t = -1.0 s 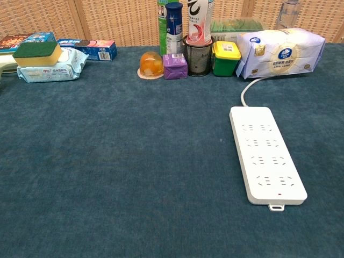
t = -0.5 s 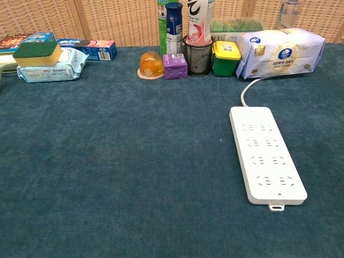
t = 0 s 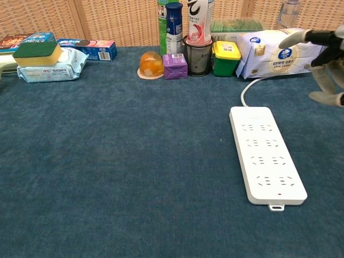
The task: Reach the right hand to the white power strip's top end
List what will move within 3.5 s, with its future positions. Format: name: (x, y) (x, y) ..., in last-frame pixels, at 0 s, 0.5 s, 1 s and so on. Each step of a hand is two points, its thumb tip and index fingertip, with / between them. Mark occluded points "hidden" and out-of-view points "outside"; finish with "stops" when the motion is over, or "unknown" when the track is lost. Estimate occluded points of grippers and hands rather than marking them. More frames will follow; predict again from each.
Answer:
silver five-fingered robot hand: (310, 95)/(280, 47) (269, 91)/(244, 95) (265, 103)/(245, 108) (265, 107)/(247, 113) (268, 110)/(251, 117) stops

